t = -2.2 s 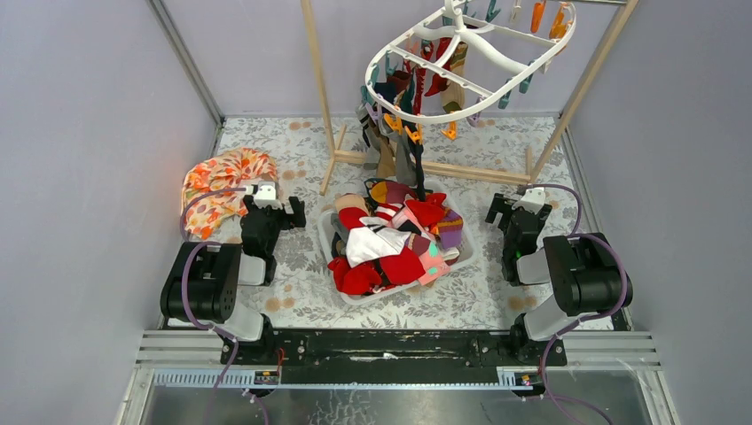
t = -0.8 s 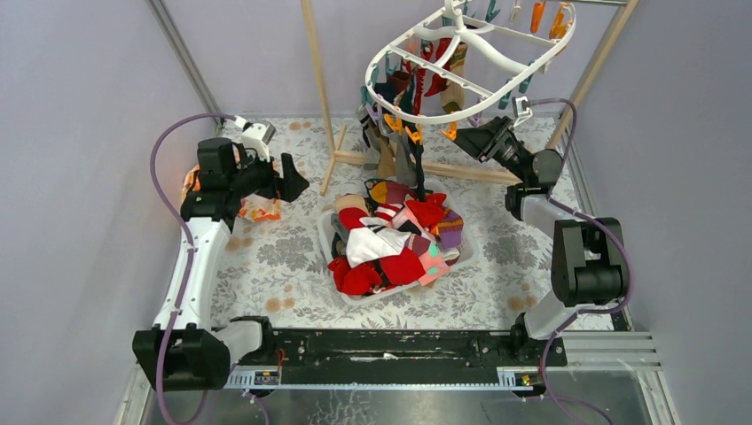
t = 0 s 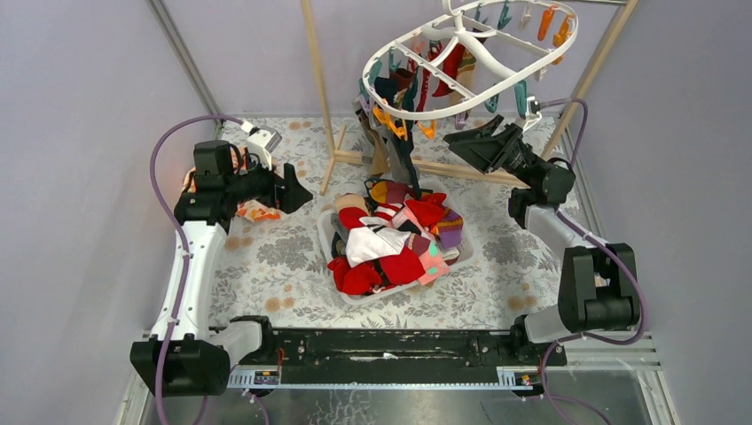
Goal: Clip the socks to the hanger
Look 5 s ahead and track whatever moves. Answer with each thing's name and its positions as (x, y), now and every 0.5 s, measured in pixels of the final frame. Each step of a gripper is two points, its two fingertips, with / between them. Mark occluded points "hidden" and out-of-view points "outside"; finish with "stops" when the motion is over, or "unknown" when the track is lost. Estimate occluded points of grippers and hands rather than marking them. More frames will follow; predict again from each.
white round clip hanger: (470, 59) (469, 59) (470, 59) (469, 59) (467, 59) (466, 59) (464, 58) (460, 57) (455, 55) stops
orange clip: (428, 128) (412, 132) (409, 127) (419, 126) (415, 124) (404, 122) (394, 121) (391, 124) (386, 126) (381, 128) (375, 129)
lilac clip: (461, 120) (442, 120) (438, 120) (450, 122) (443, 122) (428, 122) (415, 123) (410, 124) (405, 124) (401, 124) (396, 124)
robot's left gripper: (288, 182)/(313, 195) (288, 180)/(314, 193) (289, 178)/(314, 192) (289, 180)/(314, 194) (289, 180)/(314, 194) (310, 159)/(336, 174) (353, 119)/(382, 128) (370, 122)/(395, 125) (380, 123)/(393, 124) (382, 117)/(386, 117) (375, 113)/(379, 114)
robot's right gripper: (450, 144)/(444, 136) (423, 164)/(423, 152) (408, 143)/(412, 130) (410, 134)/(410, 126) (416, 132)/(417, 128) (391, 135)/(394, 133) (377, 128)/(382, 126) (373, 127)/(378, 125) (368, 130)/(373, 128) (367, 152)/(391, 143) (378, 205)/(402, 190)

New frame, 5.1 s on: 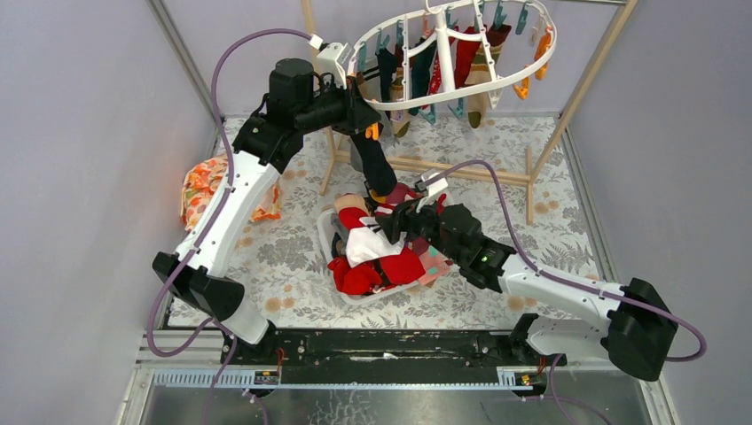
white sock with black stripes: (376, 241) (376, 240) (376, 240) (377, 244) (379, 250) (380, 253) (380, 252) (380, 244) (418, 220) (411, 227) (400, 225)
robot's right gripper: (376, 217)/(399, 205) (363, 225)/(384, 213) (367, 220)/(375, 215) (375, 204)/(375, 204) (375, 220)/(375, 220) (370, 230)/(381, 224) (374, 229)/(382, 224) (379, 217)/(379, 217) (408, 162)/(408, 162) (402, 171)/(402, 171) (394, 171)/(394, 171)

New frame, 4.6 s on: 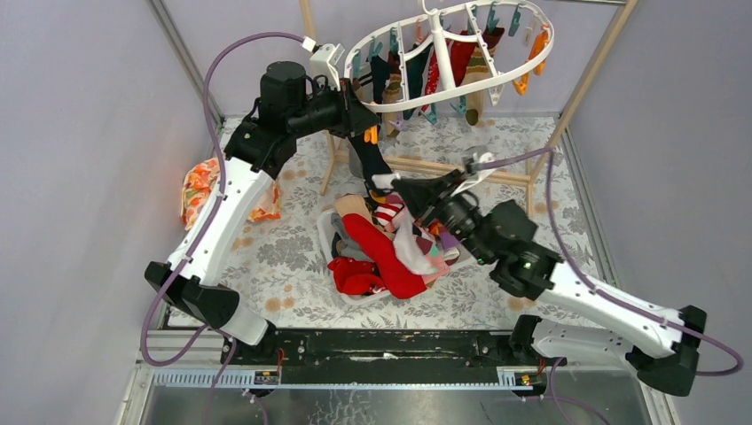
white sock with black stripes: (407, 230) (400, 224) (398, 211) (396, 202) (394, 197) (394, 189) (392, 184) (392, 187) (392, 184) (392, 178) (392, 176)
robot's right gripper: (394, 180)/(394, 180) (393, 169)/(393, 169) (388, 159)/(388, 159) (385, 153)/(385, 153) (384, 150)/(384, 150) (384, 142)/(384, 142) (384, 140)/(384, 140) (384, 147)/(384, 147) (384, 142)/(384, 142) (387, 134)/(387, 134) (387, 130)/(387, 130)

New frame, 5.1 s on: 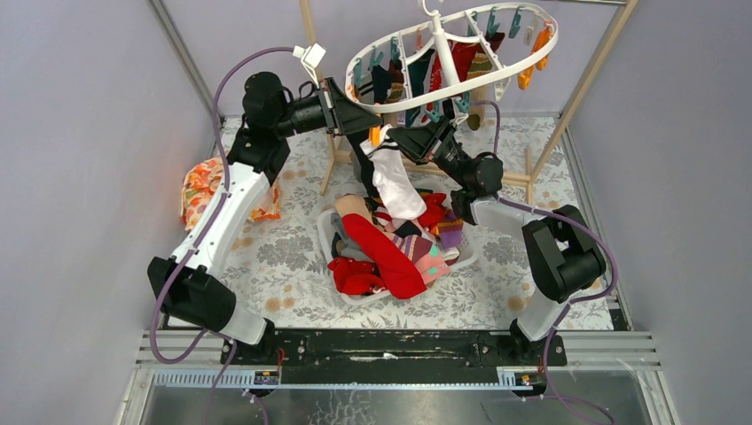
white round clip hanger: (452, 58) (446, 59) (444, 59) (446, 59) (445, 59) (443, 59) (442, 58) (438, 58) (433, 57) (425, 56) (422, 54)
white sock with black stripes: (392, 176) (391, 175) (390, 174) (385, 173) (371, 168) (362, 163) (357, 161) (370, 153) (366, 152) (350, 156) (348, 153)
orange clip: (375, 131) (372, 125) (375, 120) (370, 122) (369, 120) (364, 117) (356, 114) (356, 111) hidden hidden hidden
lilac clip: (401, 120) (400, 117) (405, 116) (402, 116) (401, 114) (396, 113) (378, 113) (375, 110) stops
robot's left gripper: (382, 119)/(383, 119) (375, 119)/(382, 119) (361, 126)/(375, 128) (368, 143)/(369, 143) (366, 141)/(366, 141) (359, 138)/(359, 138) (351, 133)/(352, 133) (329, 113)/(350, 118) (335, 103)/(356, 102) (346, 108)/(364, 103) (355, 111)/(370, 107)
robot's right gripper: (387, 131)/(387, 131) (387, 130)/(387, 130) (387, 129)/(387, 129) (387, 130)/(382, 131) (403, 131)/(394, 132) (399, 119)/(391, 117) (396, 118)/(395, 118) (380, 116)/(381, 115) (366, 118)/(369, 117) (359, 116)/(362, 114) (356, 118)/(359, 117)

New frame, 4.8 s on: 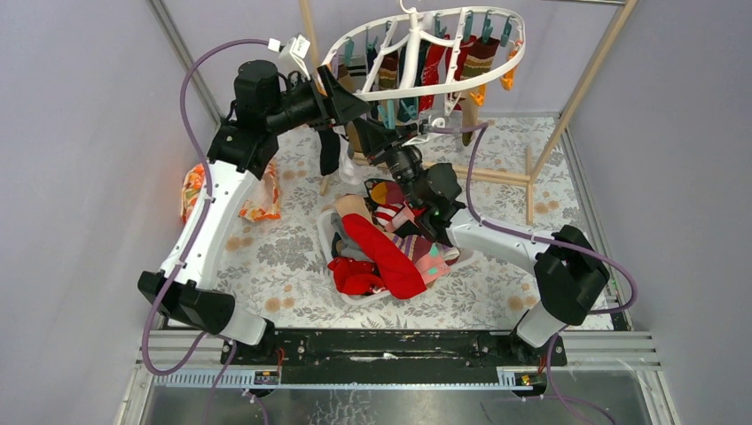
red Santa sock: (425, 209) (425, 209) (425, 209) (425, 209) (425, 209) (424, 209) (423, 209) (414, 200) (397, 198) (383, 219) (376, 231)
lilac clip: (371, 110) (368, 113) (363, 118) stops
robot's right gripper: (355, 118)/(359, 117) (356, 118)/(360, 116) (359, 153)/(386, 144) (353, 229)/(375, 208) (404, 263)/(421, 252) (413, 235)/(434, 230) (417, 219)/(421, 218) (411, 188)/(411, 188) (398, 202)/(398, 202) (396, 234)/(398, 234) (399, 237)/(419, 222)

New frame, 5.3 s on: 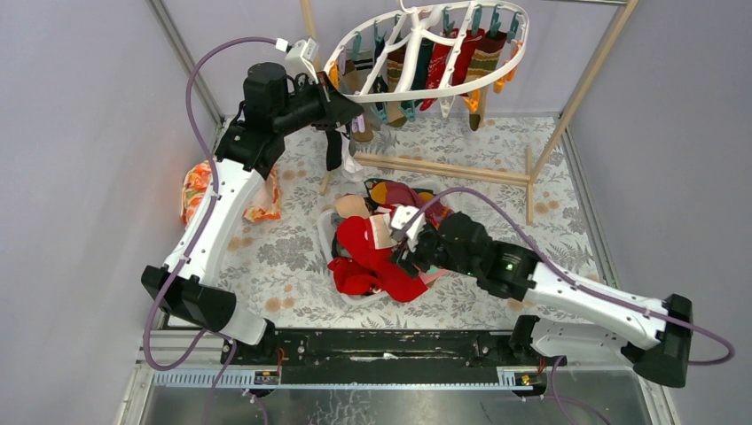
red Santa sock: (376, 231) (372, 232) (372, 230) (381, 216) (387, 200) (383, 192) (379, 186) (377, 186) (375, 185) (373, 183) (367, 178)
robot's right gripper: (387, 259)/(398, 233) (373, 256)/(378, 235) (374, 239)/(374, 238) (390, 199)/(390, 199) (382, 175)/(382, 175) (379, 153)/(379, 153) (371, 143)/(371, 143) (366, 141)/(366, 141) (365, 148)/(365, 148) (364, 143)/(364, 143) (358, 136)/(358, 136)

